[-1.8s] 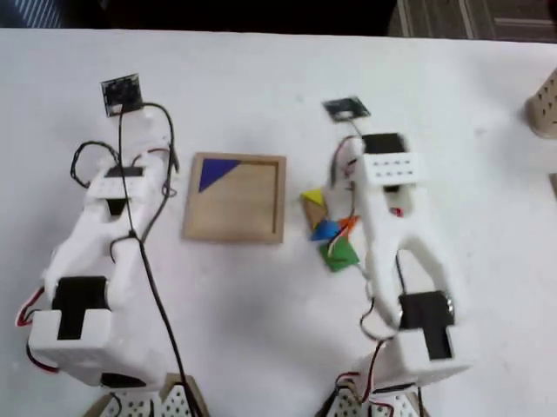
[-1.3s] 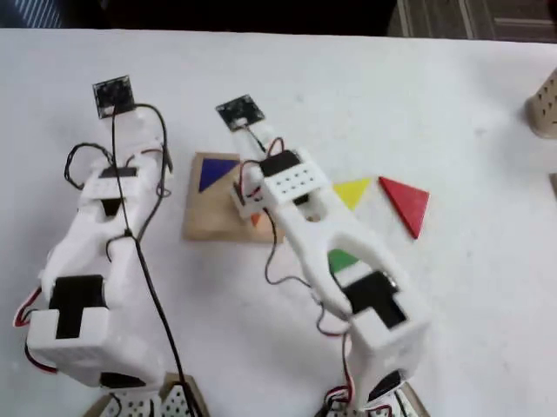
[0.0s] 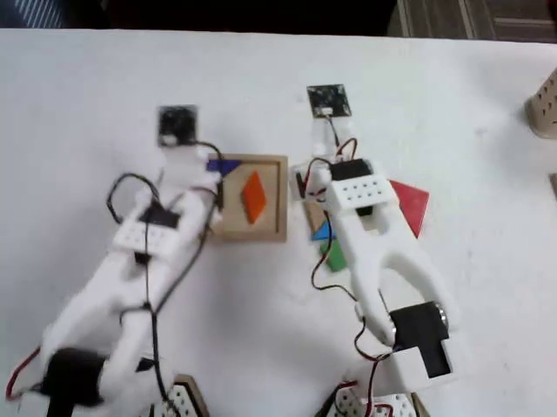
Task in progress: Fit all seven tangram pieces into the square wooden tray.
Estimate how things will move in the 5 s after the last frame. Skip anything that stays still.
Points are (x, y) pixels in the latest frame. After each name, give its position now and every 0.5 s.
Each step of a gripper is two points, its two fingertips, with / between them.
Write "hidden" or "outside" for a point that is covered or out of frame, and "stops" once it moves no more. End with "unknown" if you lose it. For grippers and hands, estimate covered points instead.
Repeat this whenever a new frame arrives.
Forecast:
orange parallelogram: (253, 197) hidden hidden hidden (224, 207) (223, 206) hidden hidden hidden hidden hidden
left gripper: (184, 206)/(199, 209) (235, 199)/(260, 208) (239, 195)/(262, 205) (243, 192)/(264, 201) (224, 196)/(246, 203) (209, 198)/(232, 204) (224, 208)/(242, 215) (209, 209)/(225, 213) (199, 214)/(214, 218) (205, 216)/(218, 220) (201, 205)/(214, 208)
right gripper: (311, 195)/(337, 190) (332, 171)/(359, 169) stops

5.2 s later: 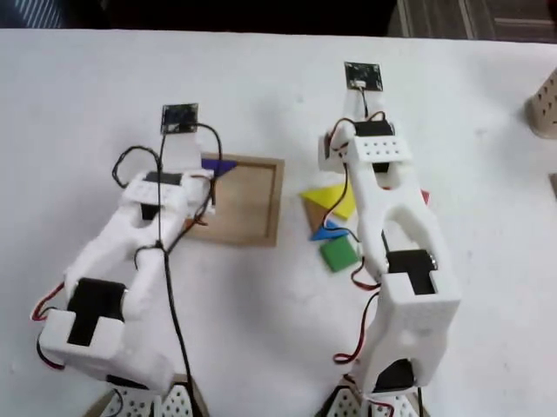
square wooden tray: (231, 199) (231, 199) (231, 199) (231, 199) (239, 212) (248, 226) (252, 231) stops
purple triangle: (212, 170) (212, 170) (212, 170) (212, 170) (218, 184) (225, 197) (227, 202) stops
orange parallelogram: (202, 203) (202, 203) (202, 203) (202, 203) (210, 218) (218, 232) (221, 238) stops
left gripper: (188, 202)/(201, 204) (171, 201)/(184, 202) (134, 193)/(147, 192) (112, 179)/(125, 177) (113, 179)/(126, 177) (114, 179)/(128, 177) (122, 182)/(135, 181) (129, 190)/(142, 191) (137, 209)/(150, 211) (135, 215)/(149, 216) (130, 205)/(148, 205)
right gripper: (337, 170)/(363, 169) (337, 171)/(363, 169) (294, 198)/(319, 193) (265, 209)/(285, 202) (273, 223)/(292, 217) (281, 237)/(299, 231) (301, 238)/(321, 231) (331, 232)/(353, 226) (352, 226)/(376, 224) (359, 221)/(385, 220) (359, 219)/(385, 219)

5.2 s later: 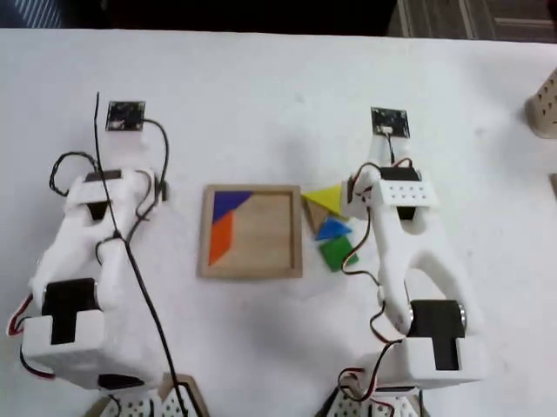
small brown triangle: (317, 215) (317, 215) (317, 215) (317, 215) (317, 215) hidden hidden (314, 213) (254, 230) stops
left gripper: (130, 200)/(151, 200) (130, 200)/(151, 200) (130, 200)/(151, 200) (130, 200)/(151, 200) (130, 201)/(151, 201) (130, 201)/(151, 201) (130, 201)/(151, 201) (130, 201)/(151, 201) (130, 201)/(151, 201) (130, 201)/(151, 201) (149, 197)/(169, 198)
right gripper: (358, 219)/(384, 219) (344, 221)/(370, 218) (323, 223)/(350, 220) (313, 222)/(337, 218) (307, 221)/(329, 216) (307, 219)/(328, 214) (308, 217)/(326, 212) (305, 216)/(323, 210) (249, 233)/(267, 225) (258, 226)/(280, 218) (298, 220)/(321, 215)

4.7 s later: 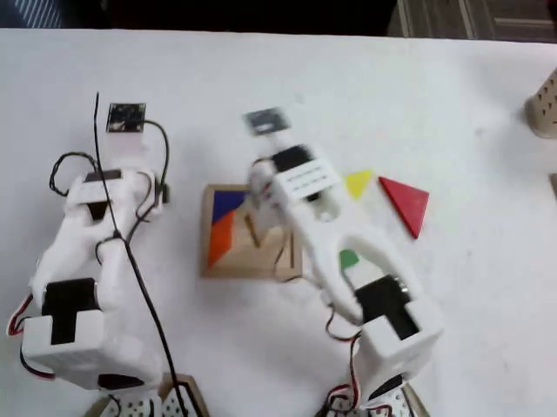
small brown triangle: (257, 229) (257, 229) (257, 229) hidden hidden hidden hidden hidden hidden (241, 228) hidden
left gripper: (130, 201)/(151, 201) (161, 195)/(182, 197) (225, 199)/(246, 205) (237, 216)/(259, 225) (242, 225)/(264, 236) (239, 224)/(256, 232) (228, 222)/(245, 229) (215, 231)/(232, 238) (216, 246)/(231, 254) (243, 252)/(254, 260) (231, 247)/(243, 254)
right gripper: (262, 223)/(285, 215) (322, 218)/(345, 215) (361, 214)/(385, 214) (363, 211)/(386, 211) (364, 209)/(387, 209) (364, 209)/(387, 209) (364, 209)/(387, 209) (363, 211)/(387, 211) (363, 212)/(386, 212) (362, 216)/(386, 216) (362, 217)/(386, 217)

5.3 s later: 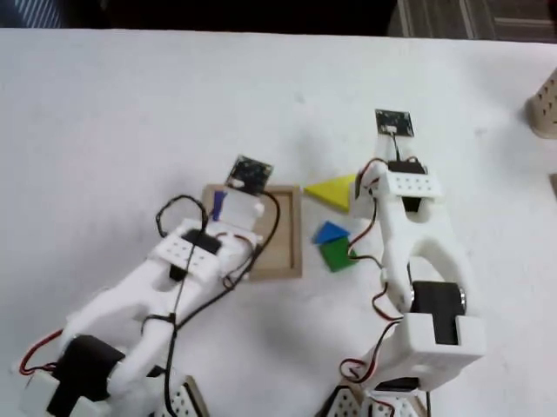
green square: (339, 254) (339, 254) (339, 254) (339, 254) (339, 254) (339, 254) (339, 254) (340, 253) (343, 248) (338, 240) hidden
left gripper: (225, 244)/(237, 250) (229, 244)/(241, 250) (236, 235)/(248, 241) (231, 232)/(243, 237) (190, 223)/(202, 225) (146, 210)/(159, 210) (138, 201)/(151, 199) stops
right gripper: (362, 218)/(386, 218) (362, 218)/(386, 218) (362, 218)/(386, 218) (362, 218)/(386, 218) (361, 220)/(385, 220) (359, 228)/(385, 228) (341, 248)/(372, 243) (323, 258)/(356, 248) (328, 251)/(359, 243) (311, 243)/(341, 233) (264, 228)/(294, 215)

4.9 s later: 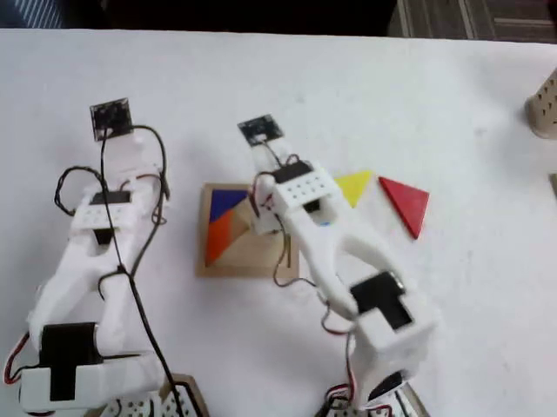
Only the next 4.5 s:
green square: hidden (280, 215) (280, 213) (280, 213) hidden hidden hidden hidden hidden (259, 215)
left gripper: (137, 200)/(150, 198) (137, 200)/(150, 198) (137, 200)/(150, 198) (157, 202)/(171, 202) (252, 221)/(270, 228) (269, 212)/(294, 227) (259, 207)/(286, 221) (247, 213)/(272, 223) (241, 223)/(261, 232) (239, 230)/(255, 237)
right gripper: (265, 230)/(293, 217) (263, 217)/(295, 206) (301, 207)/(333, 198) (359, 254)/(391, 254) (385, 270)/(414, 275) stops

